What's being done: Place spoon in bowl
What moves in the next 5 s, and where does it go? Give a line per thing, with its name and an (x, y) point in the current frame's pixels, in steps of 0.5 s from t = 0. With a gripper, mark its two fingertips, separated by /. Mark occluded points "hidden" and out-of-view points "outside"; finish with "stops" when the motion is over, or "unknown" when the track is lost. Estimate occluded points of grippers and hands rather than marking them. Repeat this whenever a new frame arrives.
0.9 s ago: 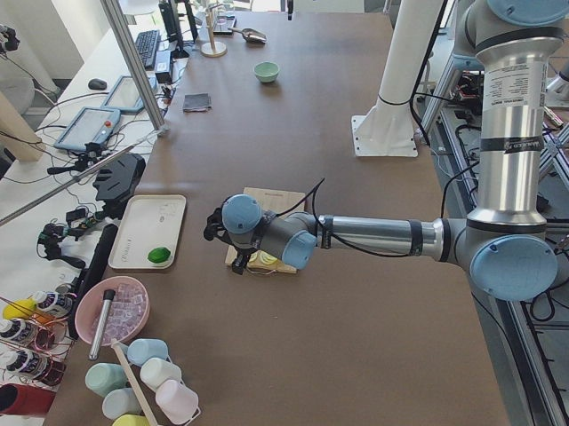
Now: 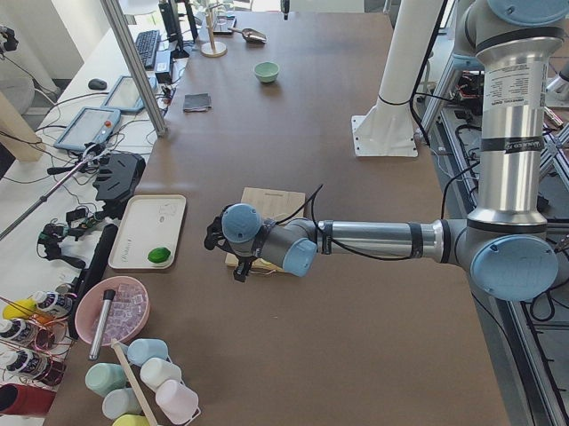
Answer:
light green bowl: (266, 72) (266, 72) (266, 72) (266, 72) (266, 72) (266, 72) (266, 72) (263, 75) (258, 81) (260, 94) (263, 105)
robot's left gripper: (246, 273)/(257, 245) (245, 275)/(257, 248) (239, 277)/(252, 250) (238, 271)/(250, 245) (244, 250)/(249, 223) (243, 226)/(246, 202) (246, 212)/(247, 190) (247, 211)/(247, 189) (255, 220)/(253, 201) (257, 233)/(256, 216) (257, 228)/(257, 223)
robot's right gripper: (289, 18)/(288, 11) (285, 17)/(284, 10) (285, 18)/(283, 11) (285, 20)/(283, 13) (276, 32)/(275, 26) (267, 53)/(267, 46) (267, 65)/(267, 58) (269, 68)/(269, 65) (263, 74)/(263, 73) (265, 90)/(265, 89) (269, 99)/(269, 98)

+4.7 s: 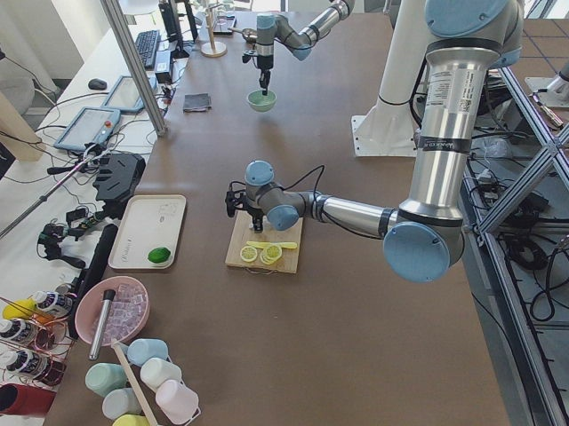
white spoon: (269, 219) hidden hidden hidden hidden hidden hidden hidden hidden (266, 129) (266, 129)
light green bowl: (261, 100) (265, 108) (268, 116) (271, 122) (273, 127) stops
robot's left gripper: (257, 232)/(256, 219) (257, 223)/(257, 219) (252, 180)/(252, 176) (260, 141)/(260, 137) (263, 125)/(263, 121) (259, 126)/(259, 115) (243, 136)/(243, 117) (244, 187)/(249, 165) (260, 244)/(271, 221) (265, 264)/(276, 241) (265, 282)/(274, 255)
robot's right gripper: (267, 95)/(267, 95) (269, 101)/(269, 100) (274, 112)/(274, 112) (278, 118)/(280, 115) (272, 90)/(277, 85) (271, 79)/(275, 74) (269, 69)/(272, 63) (273, 41)/(274, 35) (286, 20)/(285, 14) (293, 15)/(291, 8) (286, 13)/(284, 6)

